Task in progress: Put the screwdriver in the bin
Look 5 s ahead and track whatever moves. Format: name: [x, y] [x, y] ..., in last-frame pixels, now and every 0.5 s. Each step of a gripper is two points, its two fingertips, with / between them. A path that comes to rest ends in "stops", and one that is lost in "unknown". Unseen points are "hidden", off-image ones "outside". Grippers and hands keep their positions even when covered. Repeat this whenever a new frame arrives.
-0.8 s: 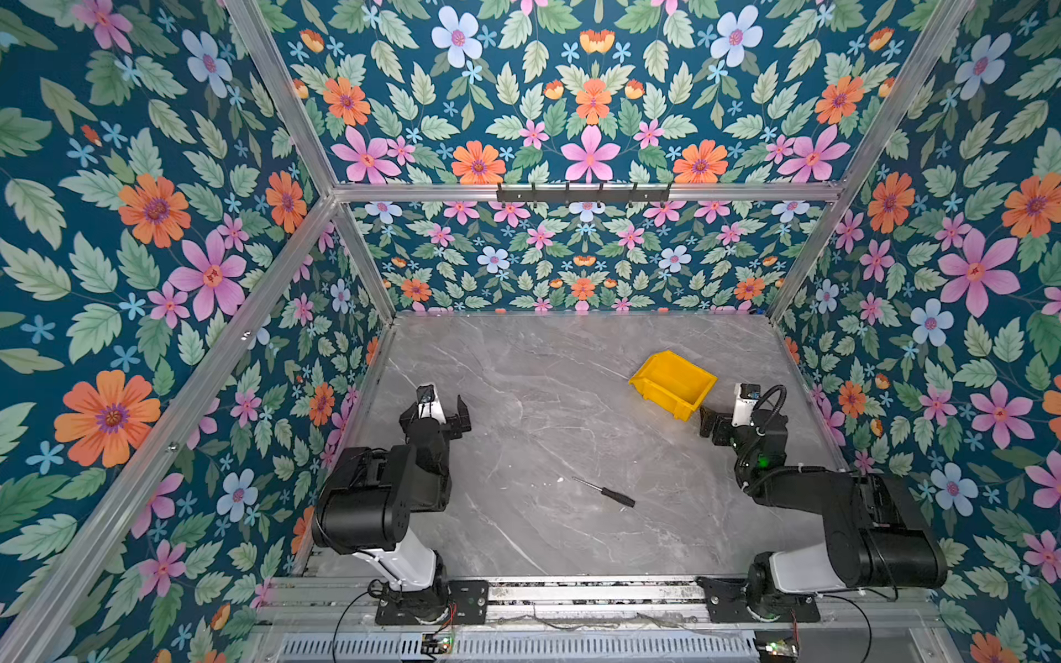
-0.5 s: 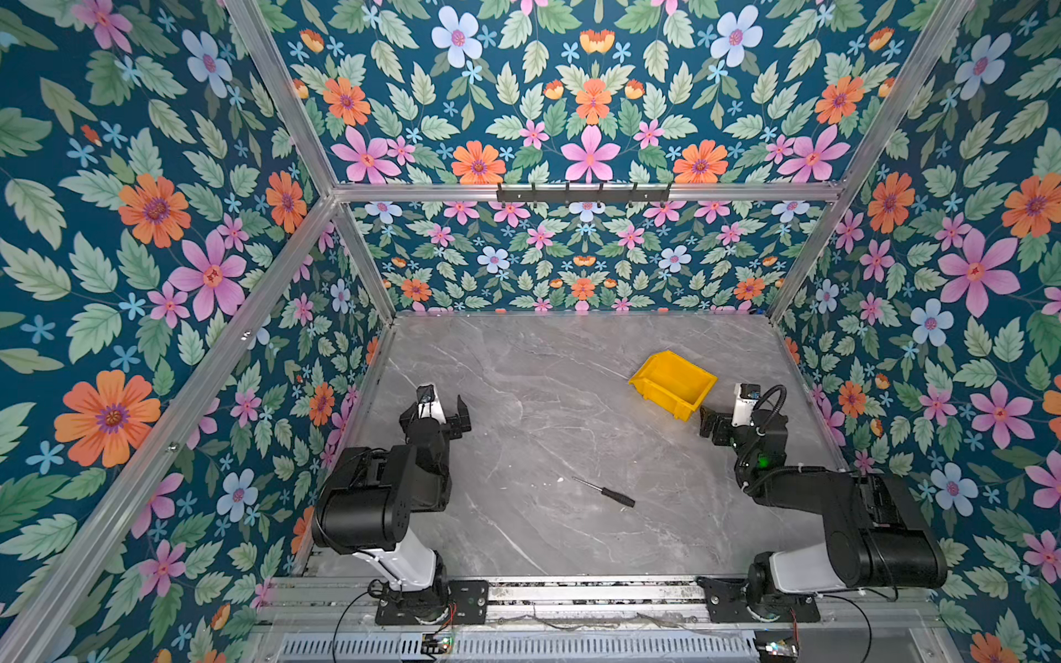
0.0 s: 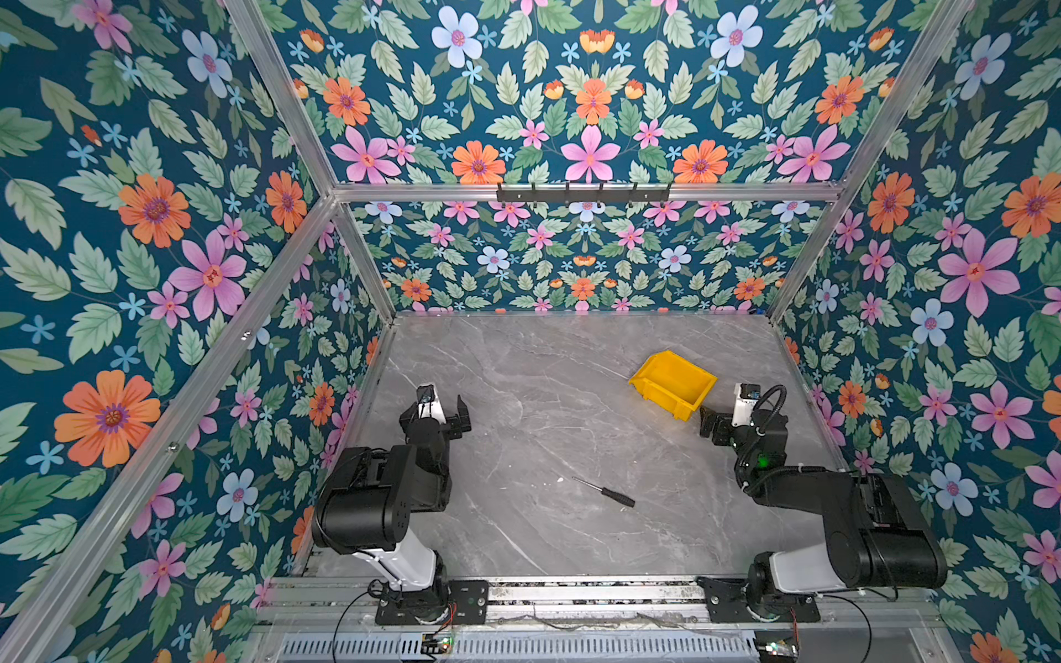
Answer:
black-handled screwdriver: [608, 492] [608, 492] [608, 492] [608, 492] [608, 492] [607, 491] [608, 490] [611, 486] [623, 463] [639, 429] [655, 394]
left gripper: [414, 399]/[459, 394] [418, 393]/[464, 390] [454, 383]/[496, 393] [492, 414]/[521, 438] [495, 430]/[523, 454] [496, 435]/[524, 460] [496, 436]/[524, 461] [496, 436]/[524, 461] [511, 431]/[538, 457] [537, 422]/[562, 450] [562, 413]/[585, 443]
right gripper: [700, 406]/[744, 408] [696, 404]/[741, 406] [673, 403]/[713, 391] [615, 474]/[635, 448] [611, 502]/[622, 475] [606, 498]/[613, 484] [603, 492]/[609, 485] [605, 488]/[610, 481] [619, 467]/[624, 460] [638, 436]/[644, 429] [658, 404]/[665, 398]

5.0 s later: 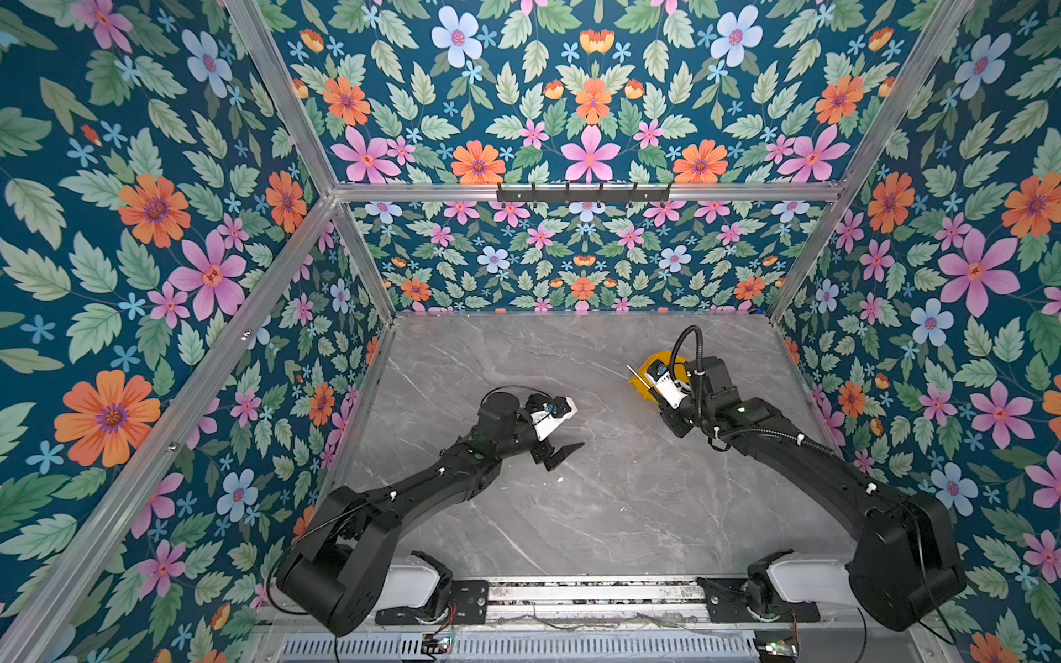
black-handled screwdriver: [655, 394] [664, 389] [673, 383] stops
left gripper: [562, 413]/[585, 443] [577, 409]/[600, 438] [592, 404]/[614, 433] [597, 404]/[619, 432] [597, 404]/[618, 433] [593, 402]/[616, 431] [558, 399]/[587, 422] [505, 394]/[540, 410] [450, 407]/[493, 412] [422, 402]/[469, 400] [415, 399]/[460, 393]
right gripper: [658, 404]/[665, 398] [665, 397]/[672, 391] [672, 389]/[680, 384] [674, 385]/[684, 380] [672, 384]/[689, 375] [670, 382]/[692, 366] [674, 389]/[703, 375] [681, 403]/[719, 396] [697, 412]/[741, 412] stops

